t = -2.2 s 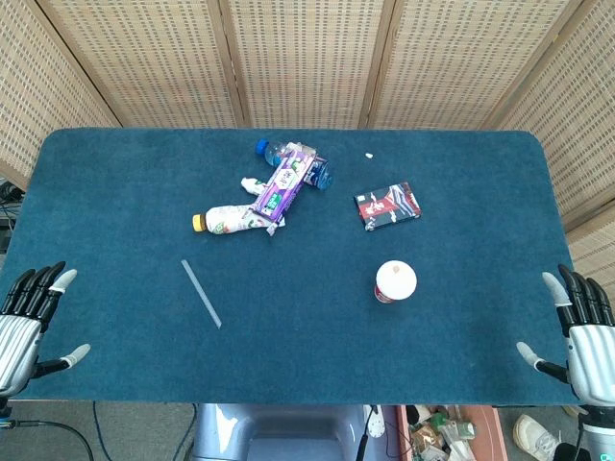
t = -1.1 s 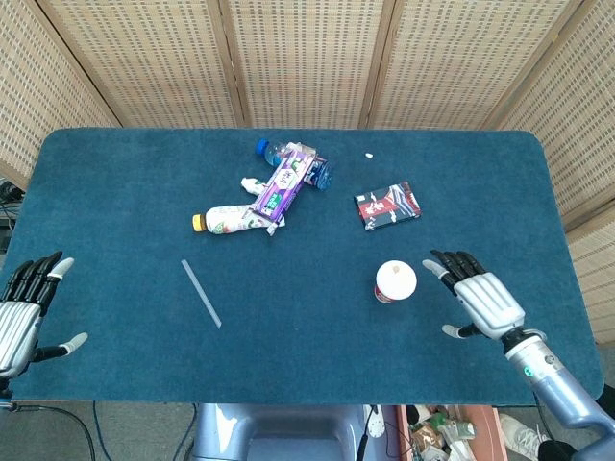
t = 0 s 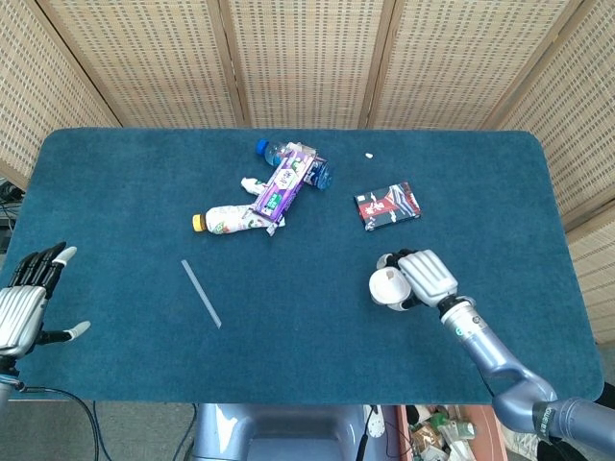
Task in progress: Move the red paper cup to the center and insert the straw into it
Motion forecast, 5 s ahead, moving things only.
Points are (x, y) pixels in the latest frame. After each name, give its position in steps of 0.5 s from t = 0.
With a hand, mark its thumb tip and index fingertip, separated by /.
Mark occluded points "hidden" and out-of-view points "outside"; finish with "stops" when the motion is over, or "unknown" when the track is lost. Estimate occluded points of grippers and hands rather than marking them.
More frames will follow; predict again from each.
red paper cup with white lid: (389, 286) (343, 304) (293, 321) (273, 328) (263, 332) (264, 330) stops
left robot hand: (89, 323)/(76, 248) (93, 320)/(82, 245) (93, 319)/(83, 244) (94, 320)/(83, 245) (95, 321)/(84, 246) (97, 324)/(87, 248) (102, 320)/(97, 246) (115, 309)/(122, 243) (152, 284)/(182, 244) (178, 268)/(199, 246) (187, 279)/(206, 263)
right robot hand: (390, 306)/(379, 265) (348, 324)/(328, 282) (301, 340)/(276, 301) (283, 346)/(257, 308) (272, 352)/(242, 310) (280, 358)/(235, 303) (344, 329)/(304, 271) (436, 293)/(414, 229) (501, 299)/(522, 228) (511, 298)/(534, 228) (511, 297)/(533, 227)

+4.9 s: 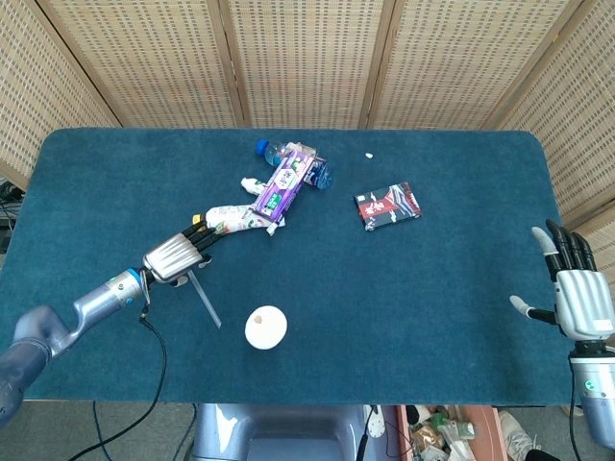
translucent straw: (201, 294) (202, 294) (201, 294) (198, 295) (197, 287) (205, 266) (219, 259) (233, 270) (247, 283) (254, 284) (255, 285)
left robot hand: (186, 279)/(207, 261) (188, 279)/(202, 268) (188, 278)/(196, 271) (184, 278)/(192, 272) (181, 267)/(189, 261) (186, 245)/(195, 240) (202, 238)/(211, 235) (222, 249)/(229, 252) (241, 265)/(247, 271) (249, 266)/(254, 273) (250, 266)/(255, 273)
right robot hand: (510, 297)/(532, 228) (512, 296)/(535, 227) (511, 296)/(535, 227) (511, 297)/(534, 227) (511, 298)/(534, 228) (512, 298)/(537, 228) (515, 300)/(543, 228) (520, 301)/(551, 229) (522, 301)/(554, 229) stops

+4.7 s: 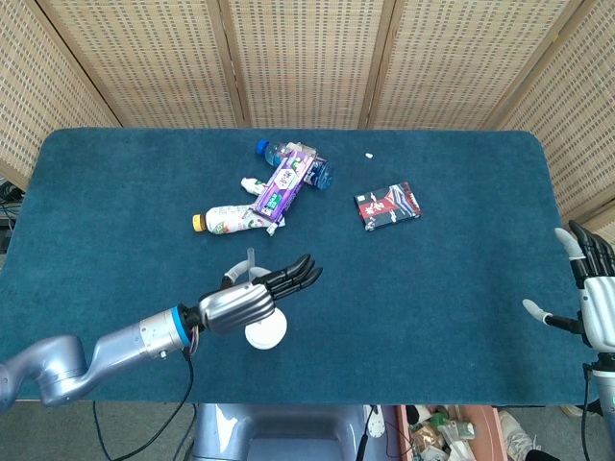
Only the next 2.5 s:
translucent straw: (254, 282) (256, 287) (259, 294) (262, 303) (261, 313) (259, 317)
left robot hand: (248, 263)/(254, 270) (252, 268)/(257, 275) (257, 277)/(262, 285) (261, 290)/(269, 296) (250, 290)/(306, 308) (232, 275)/(279, 257)

